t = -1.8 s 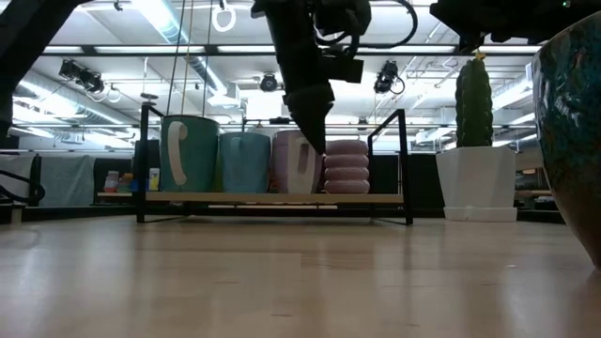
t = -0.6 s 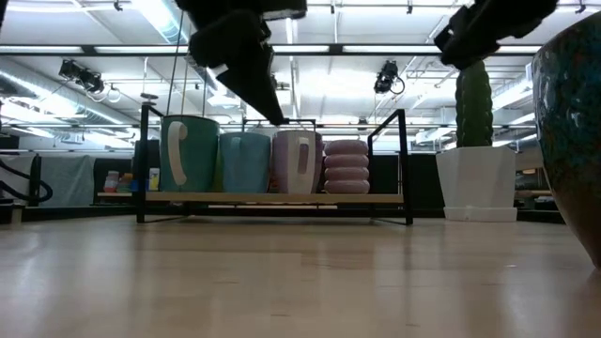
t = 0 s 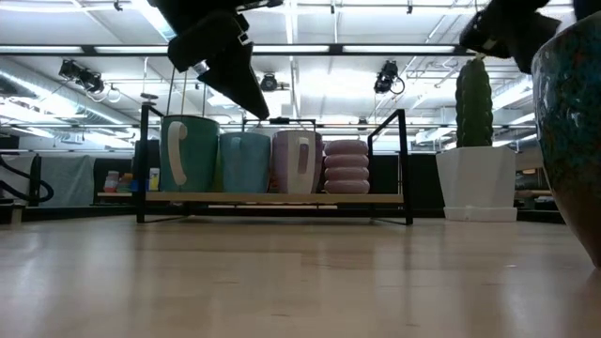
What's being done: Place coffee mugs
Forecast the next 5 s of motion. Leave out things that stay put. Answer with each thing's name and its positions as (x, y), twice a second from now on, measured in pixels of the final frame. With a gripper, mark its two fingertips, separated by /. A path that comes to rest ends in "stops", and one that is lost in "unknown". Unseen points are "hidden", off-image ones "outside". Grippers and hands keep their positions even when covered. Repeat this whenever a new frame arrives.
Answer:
blue-green and brown glazed mug: (587, 139) (583, 141) (556, 137) (443, 113) (370, 113) (361, 133) (358, 144) (359, 152) (357, 157) stops
left gripper: (264, 120)/(269, 116) (247, 89)/(252, 85) (233, 62)/(239, 57) (233, 54)/(240, 49) (225, 54)/(232, 49) (212, 61)/(217, 56) (202, 64)/(207, 60) stops
right gripper: (532, 80)/(582, 61) (544, 93)/(580, 79) (532, 98)/(553, 89) (431, 78)/(441, 74) (368, 92)/(374, 88) (358, 113)/(363, 111) (355, 126)/(359, 124) (356, 135)/(360, 134) (355, 142)/(359, 140) (353, 140)/(359, 139) (350, 135)/(358, 133)

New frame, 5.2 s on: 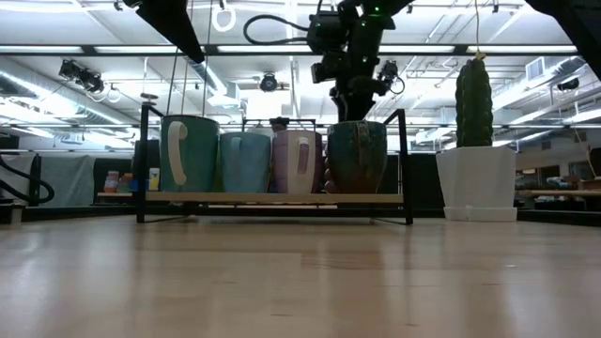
left gripper: (198, 65)/(205, 60) (198, 65)/(205, 60) (198, 65)/(205, 60) (198, 65)/(205, 60) (198, 65)/(205, 60) (198, 65)/(205, 60) (192, 68)/(198, 63) (183, 71)/(188, 67) (171, 76)/(175, 71) (159, 81)/(162, 75) (150, 84)/(152, 79)
right gripper: (349, 132)/(357, 131) (352, 140)/(359, 138) (353, 144)/(358, 142) (353, 144)/(358, 142) (352, 143)/(358, 141) (351, 142)/(358, 140) (351, 131)/(357, 130) (355, 116)/(361, 113) (376, 89)/(384, 81) (397, 63)/(408, 48) (416, 47)/(428, 30)

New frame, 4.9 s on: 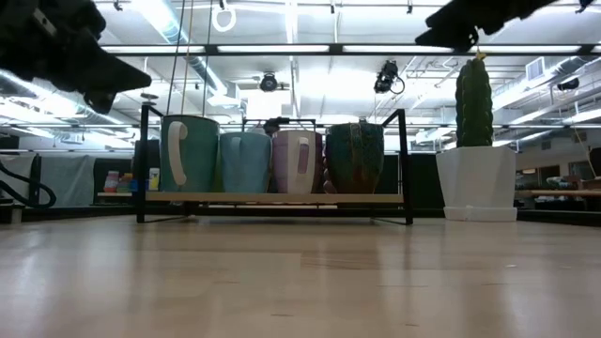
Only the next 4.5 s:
left gripper: (149, 84)/(152, 79) (152, 84)/(154, 79) (152, 69)/(153, 63) stops
right gripper: (414, 41)/(427, 23) (424, 71)/(431, 58) (435, 107)/(438, 90) (446, 135)/(442, 112) stops

